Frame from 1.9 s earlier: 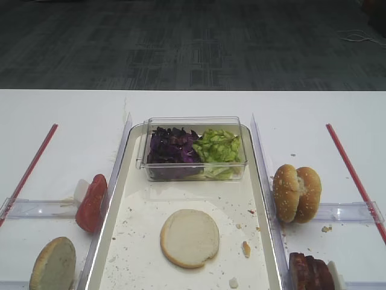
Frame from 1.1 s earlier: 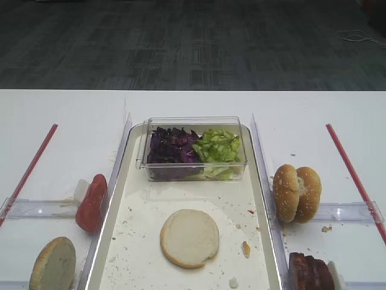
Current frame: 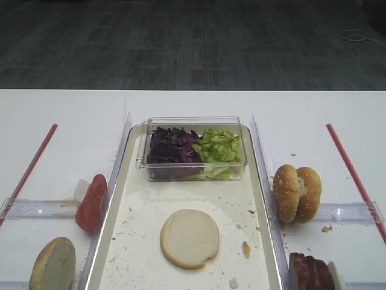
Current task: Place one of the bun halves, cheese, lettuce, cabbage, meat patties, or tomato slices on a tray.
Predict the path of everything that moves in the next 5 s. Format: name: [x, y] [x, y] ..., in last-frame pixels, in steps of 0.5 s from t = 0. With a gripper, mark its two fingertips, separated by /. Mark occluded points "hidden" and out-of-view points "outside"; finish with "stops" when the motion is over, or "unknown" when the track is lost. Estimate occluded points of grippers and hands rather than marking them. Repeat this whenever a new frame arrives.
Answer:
robot's right gripper: outside outside outside outside outside [358, 158]/outside [340, 132]/[365, 131] [337, 133]/[362, 132] [336, 133]/[361, 132] [322, 134]/[347, 133] [276, 141]/[298, 137]

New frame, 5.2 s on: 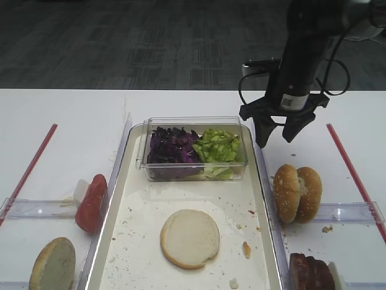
green lettuce leaf: [215, 147] [215, 147] [215, 147] [215, 147] [215, 148] [215, 148] [212, 137] [207, 121] [208, 121] [216, 127] [224, 133]
robot's right gripper: [264, 145]/[286, 140] [260, 124]/[283, 120] [235, 129]/[257, 123] [205, 135]/[226, 126] [209, 155]/[229, 145] [214, 159]/[228, 151] [222, 155]/[224, 153] [215, 121]/[217, 120] [216, 121]/[218, 120] [226, 127]/[229, 126] [235, 131]/[237, 129]

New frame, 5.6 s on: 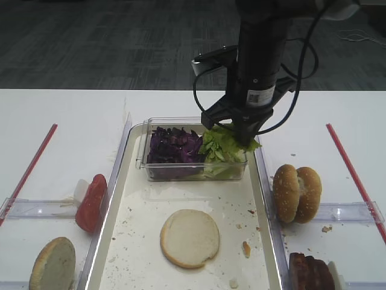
green lettuce leaf: [234, 140] [238, 129] [241, 118] [252, 116] [263, 119] [271, 138] [242, 165] [214, 192] [197, 207] [190, 223] [189, 229]
robot's right gripper: [244, 141]/[246, 140] [243, 126]/[246, 125] [250, 120]/[253, 119] [255, 100]/[258, 99] [281, 134]/[284, 132] [286, 146]/[289, 144] [242, 174]/[244, 172] [217, 191]/[220, 189] [200, 207]/[202, 205] [194, 223]/[196, 221] [192, 230]/[194, 228]

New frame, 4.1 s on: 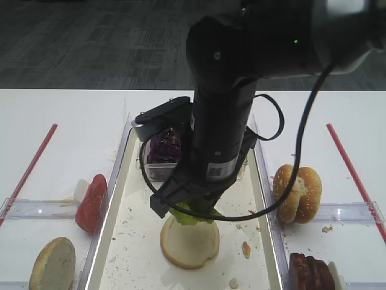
green lettuce leaf: [194, 211] [189, 227] [189, 230] [189, 232] stops
robot's right gripper: [199, 213]/[201, 210] [193, 227]/[195, 225] [191, 231]/[195, 227] [176, 243]/[198, 223] [176, 240]/[197, 220] [173, 210]/[197, 190] [177, 205]/[200, 184] [197, 184]/[221, 169] [275, 148]/[298, 139] [339, 134]/[364, 129] [373, 132]/outside

